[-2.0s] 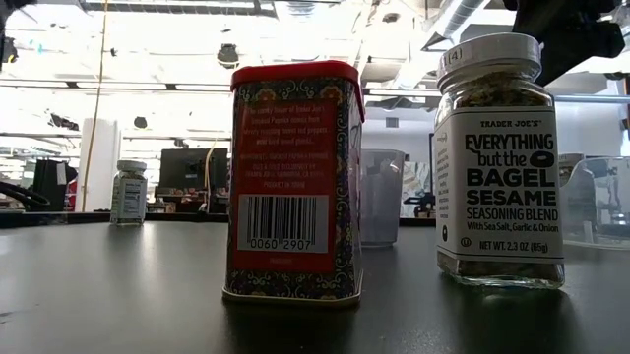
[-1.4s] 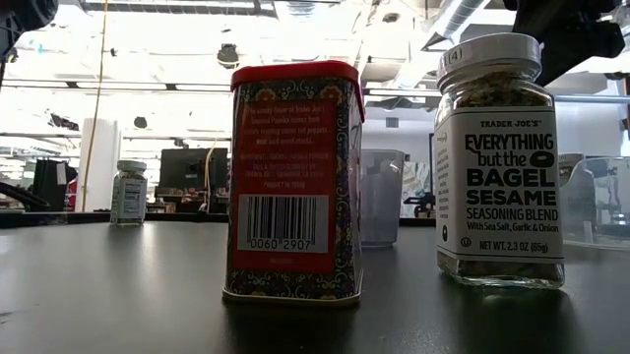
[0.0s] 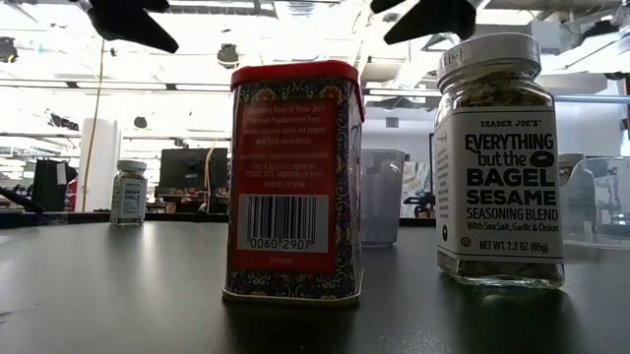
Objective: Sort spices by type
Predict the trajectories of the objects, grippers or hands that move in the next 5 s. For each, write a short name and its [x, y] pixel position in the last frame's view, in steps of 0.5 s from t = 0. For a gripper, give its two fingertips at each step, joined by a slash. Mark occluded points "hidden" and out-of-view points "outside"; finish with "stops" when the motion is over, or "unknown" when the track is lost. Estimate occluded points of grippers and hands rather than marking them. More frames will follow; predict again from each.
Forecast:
red smoked paprika tin: [295, 183] [295, 183] [295, 183] [295, 183] [295, 183] [295, 183] [295, 183] [295, 183] [294, 183] [288, 182] [282, 182]
robot's left gripper: [178, 50]/[166, 15] [181, 58]/[172, 31] [170, 63]/[147, 50] [118, 57]/[58, 19] [108, 61]/[34, 22] [108, 81]/[36, 49] [105, 84]/[41, 44] [105, 84]/[41, 44] [104, 87]/[40, 50] stops
robot's right gripper: [368, 12]/[381, 42] [355, 16]/[371, 52] [297, 13]/[336, 42] [272, 20]/[333, 49] outside/[338, 37] [348, 6]/[294, 16] [333, 78]/[255, 67] [334, 53]/[262, 58] [348, 52]/[250, 59] [366, 79]/[252, 72] [356, 94]/[213, 84]

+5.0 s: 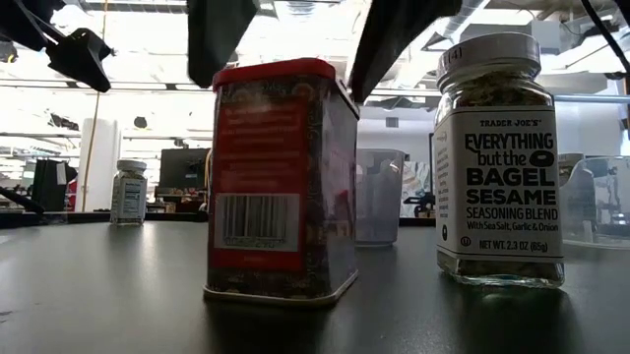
red smoked paprika tin: [282, 182] [282, 182] [282, 182] [282, 182] [278, 85] [299, 53] [327, 133] [329, 176] [328, 197] stops
robot's left gripper: [103, 89]/[40, 53] [103, 89]/[40, 53] [103, 90]/[40, 54] [103, 90]/[39, 55] [103, 91]/[40, 55] [106, 89]/[47, 53] [117, 87]/[64, 58] [117, 87]/[64, 58] [119, 83]/[66, 52] stops
robot's right gripper: [356, 94]/[213, 84] [361, 96]/[225, 92] [356, 145]/[242, 146] [349, 145]/[253, 146] [302, 47]/[251, 60] [327, 40]/[323, 55] [329, 125]/[328, 132] [335, 170]/[339, 171] [327, 176]/[331, 175] stops

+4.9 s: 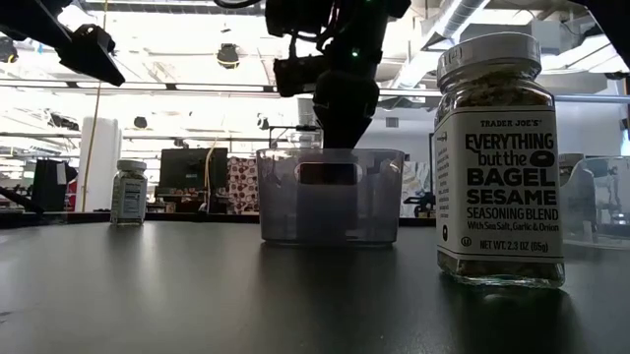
robot's left gripper: [119, 83]/[66, 52] [119, 83]/[66, 52] [119, 83]/[66, 52] [119, 83]/[66, 52] [119, 83]/[66, 52] [119, 83]/[66, 52] [119, 83]/[66, 52] [119, 83]/[66, 52] [160, 74]/[141, 56] [194, 65]/[183, 49] [194, 68]/[187, 51]
robot's right gripper: [324, 176]/[328, 175] [323, 176]/[328, 175] [323, 177]/[328, 175] [322, 176]/[328, 175] [322, 176]/[327, 175] [321, 176]/[328, 175] [328, 172]/[334, 171] [349, 119]/[354, 128] [401, 63]/[435, 72] [428, 67]/[479, 80] [431, 57]/[487, 75]

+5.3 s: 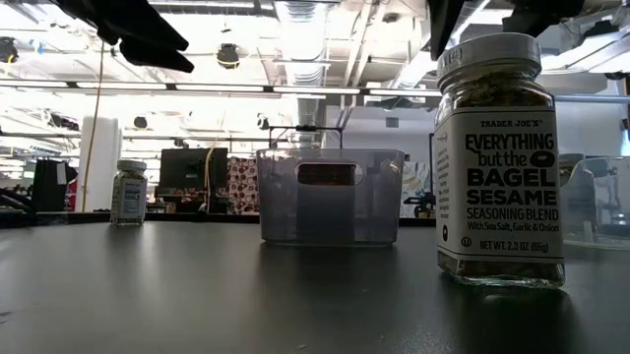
white-lidded bagel seasoning jar: [129, 193] [129, 193] [129, 193] [129, 193] [129, 193] [129, 193] [128, 193] [127, 193] [144, 164] [186, 115] [208, 92]
robot's left gripper: [194, 68]/[187, 50] [187, 84]/[190, 76] [177, 119]/[176, 113] [159, 138]/[135, 140] [157, 161]/[115, 159] [152, 180]/[108, 173] [146, 179]/[110, 174] [137, 177]/[113, 174] [145, 152]/[126, 149] [191, 100]/[179, 95] [209, 78]/[198, 66]
robot's right gripper: [435, 64]/[491, 79] [447, 70]/[504, 79] [454, 74]/[507, 80] [447, 84]/[493, 86] [447, 85]/[492, 86] [448, 85]/[492, 86] [448, 85]/[491, 86] [447, 85]/[490, 86] [457, 85]/[496, 83] [452, 88]/[487, 86] [500, 69]/[539, 76]

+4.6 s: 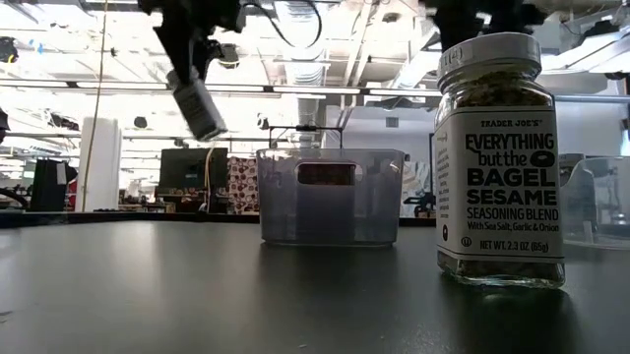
white-lidded bagel seasoning jar: [196, 104] [211, 88] [292, 57] [352, 60] [372, 68] [366, 71] [341, 108] [328, 114] [320, 117] [322, 115] hidden
robot's left gripper: [196, 93]/[184, 85] [209, 77]/[199, 64] [276, 44]/[276, 23] [345, 67]/[353, 44] [371, 52]/[380, 26] [372, 53]/[380, 29] [347, 89]/[356, 79] [337, 95]/[342, 85] [331, 98]/[335, 89] [335, 93]/[339, 83] [340, 88]/[343, 78]
robot's right gripper: [450, 80]/[486, 82] [502, 61]/[538, 75] [463, 5]/[464, 47] outside/[432, 28] [411, 22]/[404, 59] [390, 34]/[385, 71] [383, 45]/[384, 77] [356, 101]/[365, 120] [321, 115]/[332, 126] [319, 117]/[326, 126] [320, 127]/[323, 131]

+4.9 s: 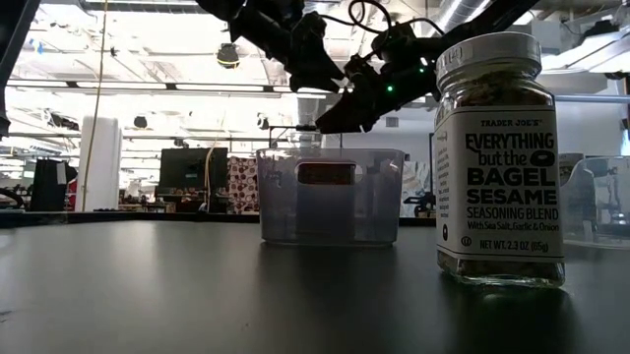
robot's left gripper: [340, 88]/[343, 78] [328, 99]/[333, 93] [322, 104]/[329, 96] [316, 111]/[332, 98] [313, 122]/[324, 104] [271, 134]/[285, 119] [256, 139]/[273, 122] [217, 116]/[233, 97] [210, 113]/[224, 91] stops
robot's right gripper: [317, 121]/[321, 128] [330, 124]/[330, 125] [329, 124]/[330, 126] [336, 136]/[337, 138] [335, 135]/[336, 137] [332, 132]/[337, 137] [292, 132]/[305, 141] [276, 169]/[288, 173] [278, 198]/[290, 201] [278, 215]/[289, 217] [289, 197]/[298, 198]

